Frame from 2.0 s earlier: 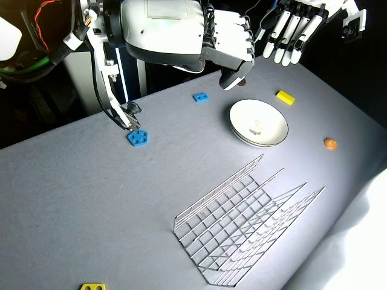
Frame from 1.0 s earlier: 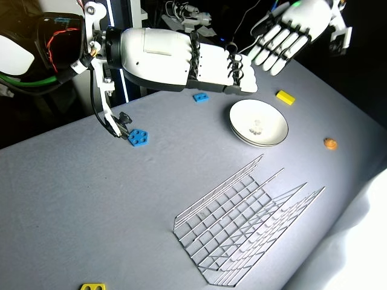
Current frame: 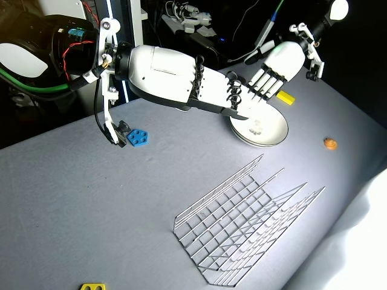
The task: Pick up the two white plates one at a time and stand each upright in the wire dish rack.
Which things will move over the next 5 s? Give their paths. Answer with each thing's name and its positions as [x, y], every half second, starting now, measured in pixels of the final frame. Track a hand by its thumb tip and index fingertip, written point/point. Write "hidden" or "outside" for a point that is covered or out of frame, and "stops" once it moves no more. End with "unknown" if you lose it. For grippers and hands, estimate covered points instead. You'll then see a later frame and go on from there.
white plate: [259, 122] [259, 122] [259, 122] [259, 122] [257, 123] [252, 126] stops
left robot hand: [188, 108]/[251, 97] [191, 108]/[253, 97] [192, 108]/[254, 97] [189, 110]/[254, 98] [184, 114]/[249, 102] [185, 119]/[250, 108] [193, 126]/[256, 112] [203, 135]/[258, 115] [216, 142]/[262, 117] [229, 145]/[265, 122] [234, 144]/[255, 129]
right robot hand: [245, 63]/[243, 96] [249, 69]/[249, 104] [251, 75]/[253, 111] [251, 77]/[254, 112] [246, 79]/[250, 114] [235, 84]/[241, 118] [229, 85]/[235, 120] [231, 85]/[236, 121] stops

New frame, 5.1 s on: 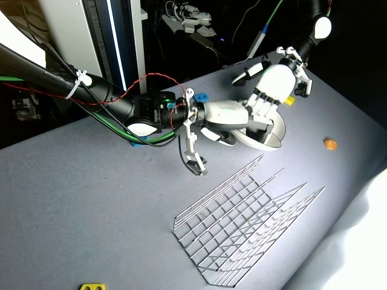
white plate: [253, 128] [253, 129] [254, 128] [259, 126] [261, 109] [255, 107] [258, 104] [257, 116] [259, 132] [255, 165] [238, 190]
left robot hand: [234, 144]/[253, 130] [233, 144]/[250, 131] [236, 144]/[249, 131] [242, 126]/[260, 117] [242, 108]/[259, 98] [240, 94]/[258, 94] [242, 89]/[261, 93] [244, 101]/[262, 106] [243, 115]/[266, 118] [237, 143]/[264, 147] [223, 169]/[253, 171]
right robot hand: [233, 85]/[237, 122] [235, 84]/[241, 120] [247, 70]/[253, 108] [261, 63]/[273, 103] [268, 56]/[284, 94] [272, 57]/[290, 95] [271, 52]/[279, 96] [269, 53]/[279, 103] [265, 58]/[275, 103] [256, 68]/[270, 104] [252, 72]/[263, 111]

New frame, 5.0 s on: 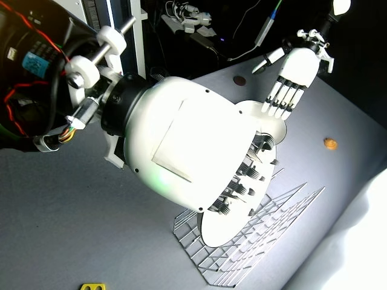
white plate: [238, 190] [240, 196] [246, 203] [245, 212] [244, 221] [243, 227] [243, 230] [246, 231] stops
left robot hand: [223, 169]/[253, 171] [226, 176]/[254, 177] [236, 183]/[265, 187] [240, 187]/[266, 199] [244, 191]/[268, 211] [247, 195]/[268, 219] [249, 197]/[268, 222] [260, 192]/[286, 228] [274, 175]/[314, 225] [285, 139]/[329, 159] [251, 124]/[318, 126]
right robot hand: [252, 72]/[263, 111] [255, 76]/[267, 114] [256, 77]/[267, 115] [256, 77]/[268, 115] [256, 78]/[268, 116] [256, 79]/[268, 116] [256, 79]/[268, 116] [257, 79]/[269, 116] [257, 79]/[270, 117] [257, 79]/[269, 117] [257, 79]/[266, 116]

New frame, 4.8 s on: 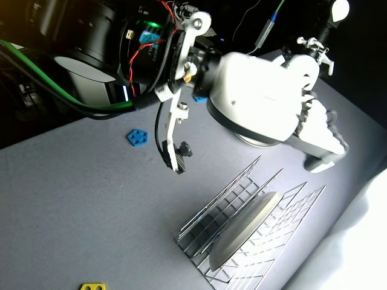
white plate: [258, 123] [264, 122] [267, 119] [267, 119] [267, 119] [267, 119] [267, 120] [266, 123] [260, 125] [250, 123] [250, 112]
left robot hand: [268, 125]/[327, 137] [227, 122]/[304, 109] [215, 123]/[282, 109] [225, 127]/[287, 115] [236, 132]/[292, 121] [242, 129]/[289, 123] [245, 126]/[274, 120] [245, 128]/[266, 124] [237, 130]/[258, 124] [228, 124]/[251, 119] [233, 101]/[254, 103]
right robot hand: [258, 80]/[268, 116] [255, 78]/[264, 116] [251, 79]/[264, 114] [251, 79]/[264, 114] [251, 79]/[264, 114] [251, 79]/[264, 114] [251, 79]/[265, 114] [253, 78]/[267, 116] [260, 76]/[276, 115] [265, 74]/[284, 113] [269, 72]/[287, 112]

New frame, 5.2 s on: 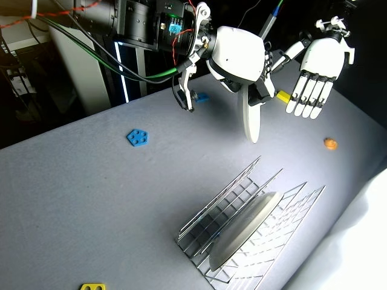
white plate: [246, 231] [246, 231] [246, 231] [246, 231] [246, 231] [246, 231] [246, 231] [245, 232] [246, 233] [246, 236] [241, 239]
white plate: [251, 107] [260, 105] [271, 108] [271, 131] [263, 156] [255, 173] [248, 185] [247, 186] [245, 189] stops
left robot hand: [236, 91]/[257, 95] [245, 86]/[266, 92] [254, 89]/[277, 96] [255, 112]/[280, 118] [248, 136]/[275, 140] [241, 153]/[267, 157] [236, 165]/[262, 169] [235, 167]/[261, 171] [234, 168]/[262, 173] [236, 168]/[265, 176] [244, 166]/[283, 181]
right robot hand: [270, 71]/[288, 112] [269, 71]/[287, 112] [268, 72]/[286, 112] [268, 72]/[285, 112] [267, 72]/[285, 112] [267, 72]/[284, 111] [266, 71]/[282, 110] [264, 71]/[280, 110] stops

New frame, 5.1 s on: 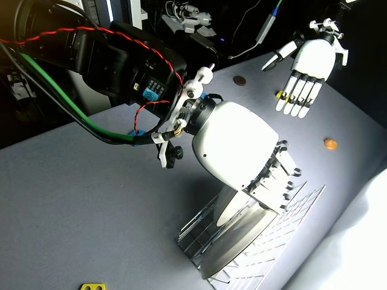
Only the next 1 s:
left robot hand: [246, 166]/[286, 182] [256, 154]/[305, 174] [272, 132]/[329, 153]

